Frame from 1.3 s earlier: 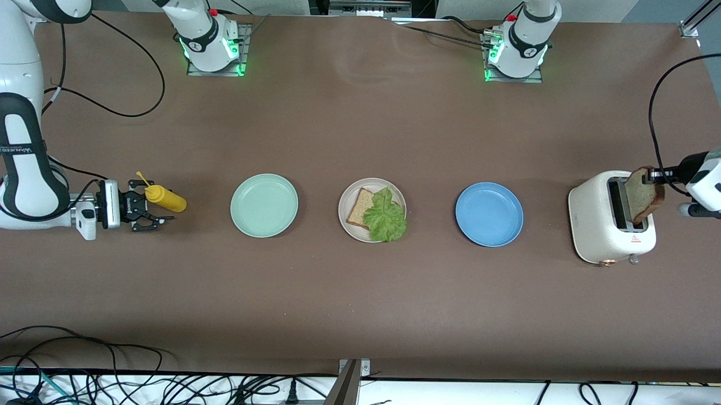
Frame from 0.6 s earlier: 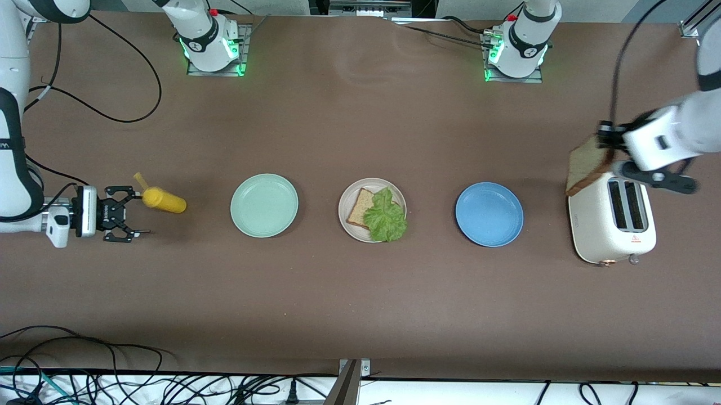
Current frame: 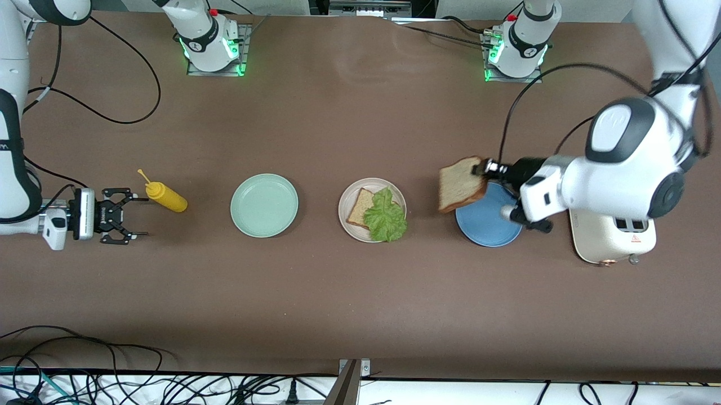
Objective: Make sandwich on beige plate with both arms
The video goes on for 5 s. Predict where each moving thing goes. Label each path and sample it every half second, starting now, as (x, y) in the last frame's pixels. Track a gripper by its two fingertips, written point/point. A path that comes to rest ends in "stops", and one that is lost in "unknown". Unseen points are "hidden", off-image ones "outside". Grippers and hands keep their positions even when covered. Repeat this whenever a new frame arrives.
slice of bread: (462, 185) (419, 211) (404, 207) (388, 202) (375, 199) (376, 205) stops
robot's left gripper: (475, 168)/(477, 169) (430, 201)/(431, 201) (400, 213)/(401, 213) (398, 205)/(399, 205) (389, 188)/(390, 190) (392, 190)/(397, 200) (432, 195)/(440, 209) (466, 179)/(486, 193) (513, 156)/(548, 170) (579, 148)/(623, 155) (577, 145)/(622, 152)
robot's right gripper: (147, 231)/(148, 201) (123, 240)/(127, 208) (98, 239)/(111, 207) (62, 218)/(93, 196) (64, 198)/(104, 185) (72, 184)/(115, 176) (65, 175)/(109, 170) (57, 172)/(101, 168) (66, 173)/(109, 168) (76, 177)/(118, 172) (70, 179)/(113, 175)

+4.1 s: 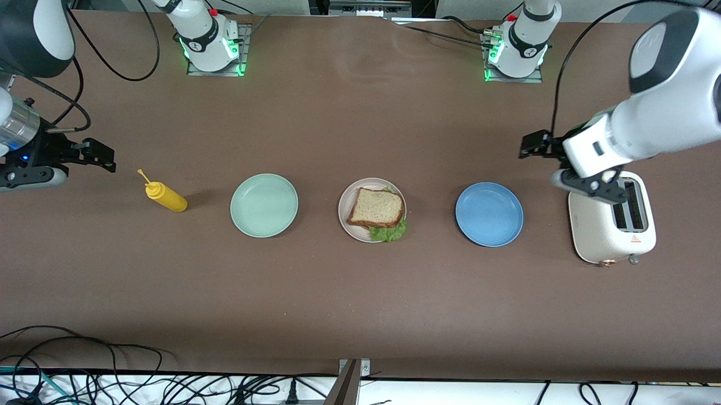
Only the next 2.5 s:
robot's left gripper: (523, 154)/(560, 167) (583, 149)/(628, 155) (576, 143)/(620, 150) (578, 135)/(623, 140) (577, 133)/(621, 137) (574, 125)/(619, 129)
robot's right gripper: (69, 174)/(112, 169) (75, 177)/(117, 172) (65, 180)/(109, 175) (48, 177)/(95, 173) stops

